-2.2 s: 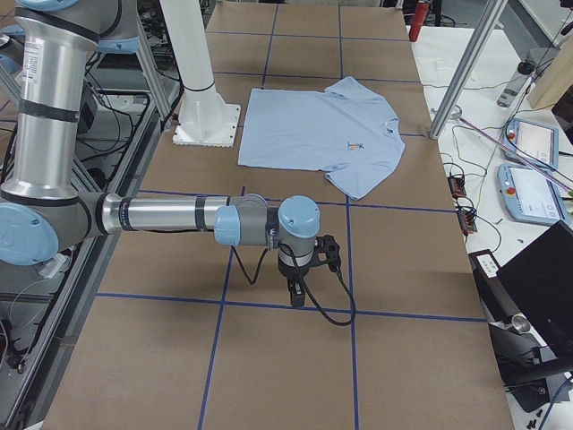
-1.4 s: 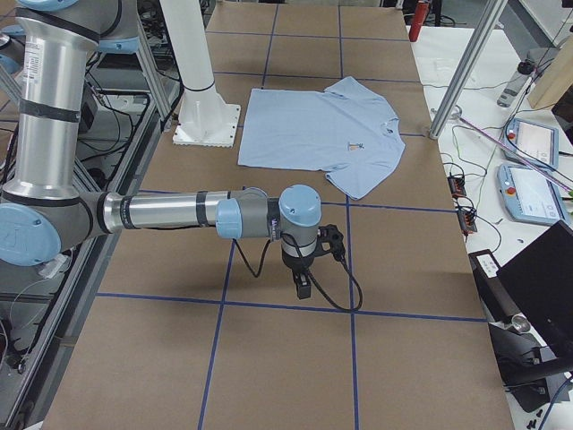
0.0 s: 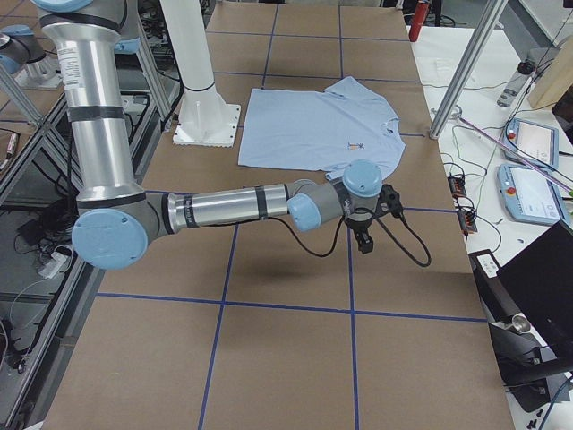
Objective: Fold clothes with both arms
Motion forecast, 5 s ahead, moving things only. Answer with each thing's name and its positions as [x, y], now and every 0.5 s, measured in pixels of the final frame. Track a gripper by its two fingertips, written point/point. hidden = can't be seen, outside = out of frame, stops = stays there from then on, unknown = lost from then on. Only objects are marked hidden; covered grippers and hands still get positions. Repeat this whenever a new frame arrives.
robot's right gripper: [351, 219]/[362, 246] [368, 186]/[374, 209] [361, 178]/[365, 198] [356, 187]/[359, 203] [353, 191]/[356, 204] [356, 196]/[356, 198] [362, 185]/[362, 186] [363, 159]/[363, 160] [360, 142]/[360, 143] [363, 141]/[363, 141] [366, 137]/[366, 137]

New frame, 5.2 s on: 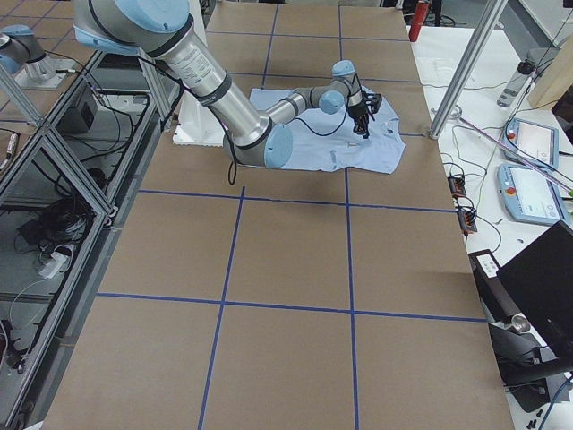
robot's left gripper: outside outside outside/[339, 3] [351, 26]/[349, 32] [353, 58]/[353, 64] [347, 74]/[348, 79] [346, 77]/[347, 80] [347, 77]/[347, 80] [348, 78]/[348, 81] [351, 80]/[351, 80] [348, 87]/[348, 87]
robot's right gripper: [366, 137]/[366, 138] [373, 129]/[373, 140] [385, 131]/[390, 148] [393, 166]/[406, 187] [393, 175]/[405, 197] stops

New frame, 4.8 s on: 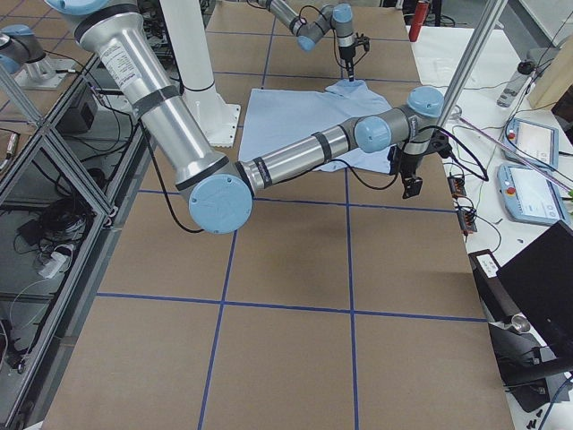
robot's left gripper: [351, 82]/[351, 82] [346, 95]/[346, 95] [349, 103]/[349, 103] [350, 102]/[352, 107] [339, 88]/[341, 96] [320, 80]/[320, 87] [302, 77]/[301, 83] [282, 78]/[280, 83] [265, 83]/[265, 88] [258, 87]/[258, 91] [256, 88]/[255, 92]
robot's right gripper: [392, 176]/[405, 197] [392, 176]/[405, 197] [392, 175]/[405, 196] [390, 174]/[402, 195] [361, 156]/[367, 177] [317, 141]/[315, 161] [278, 134]/[271, 153] [268, 136]/[261, 154] [264, 139]/[256, 157] stops

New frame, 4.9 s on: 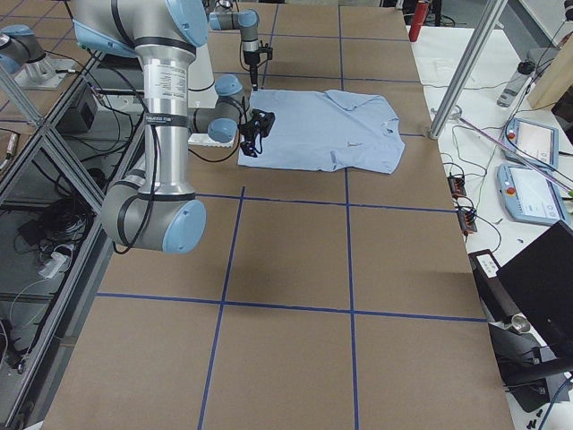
robot's left gripper: [256, 88]/[255, 92] [254, 89]/[254, 93] [253, 90]/[253, 93] [253, 92]/[253, 92] [252, 89]/[252, 89] [252, 88]/[252, 88] [251, 88]/[251, 88] [251, 87]/[251, 87] [251, 87]/[251, 87] [251, 86]/[251, 86] [244, 71]/[244, 71]
robot's right gripper: [264, 138]/[256, 157] [264, 138]/[256, 157] [264, 138]/[256, 157] [263, 140]/[255, 158] [258, 146]/[249, 163] [248, 155]/[240, 169] [245, 160]/[240, 169] [244, 162]/[241, 168] [243, 162]/[240, 167] [241, 162]/[241, 162] [244, 144]/[244, 144]

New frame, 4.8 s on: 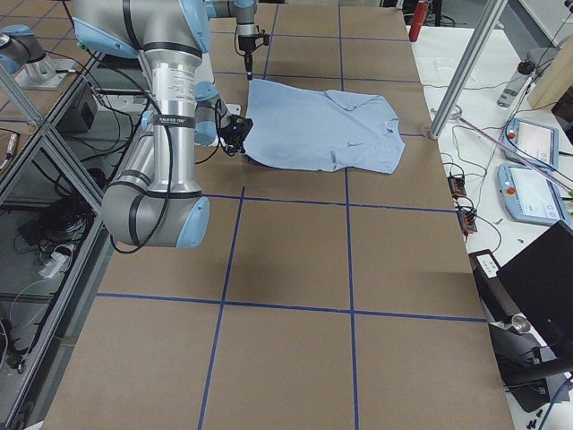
light blue t-shirt: [321, 128] [311, 123] [315, 120] [328, 119] [335, 121] [339, 124] stops
robot's left gripper: [250, 81]/[250, 81] [241, 53]/[241, 53] [269, 44]/[269, 44] [304, 46]/[304, 46] [331, 56]/[331, 56] [350, 73]/[350, 73] [356, 82]/[356, 82] [357, 83]/[357, 84] [349, 74]/[347, 82] [321, 72]/[318, 79] [307, 82]/[305, 89]
robot's right gripper: [243, 153]/[243, 153] [247, 131]/[247, 131] [276, 119]/[276, 119] [321, 124]/[321, 124] [350, 129]/[350, 129] [368, 143]/[368, 144] [373, 155]/[373, 155] [370, 155]/[370, 155] [375, 145]/[374, 157] stops

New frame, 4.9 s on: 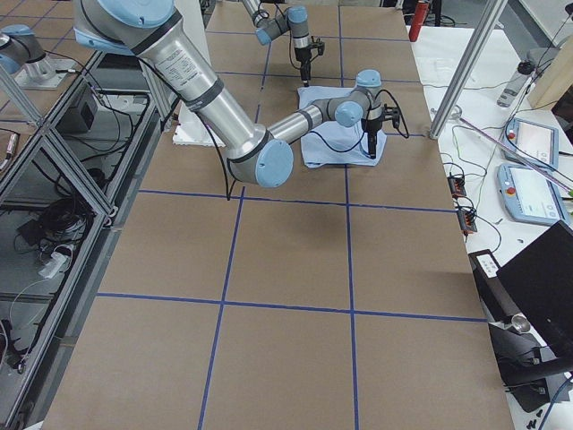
light blue t-shirt: [341, 126] [341, 126] [341, 126] [340, 124] [341, 119] [344, 110] [348, 105] [352, 104] [355, 103] stops
robot's left gripper: [309, 81]/[306, 88] [305, 86]/[303, 91] [304, 88]/[303, 91] [302, 89]/[302, 89] [313, 78]/[313, 78] [350, 68]/[350, 68] [376, 67]/[376, 67] [376, 59]/[373, 65] [373, 54]/[367, 65] stops
robot's right gripper: [373, 143]/[373, 158] [373, 143]/[373, 158] [373, 143]/[373, 158] [373, 143]/[373, 158] [373, 143]/[372, 158] [373, 142]/[372, 157] [372, 139]/[371, 155] [365, 134]/[364, 149] [354, 123]/[351, 134] [345, 127]/[343, 134] [344, 130]/[342, 137]

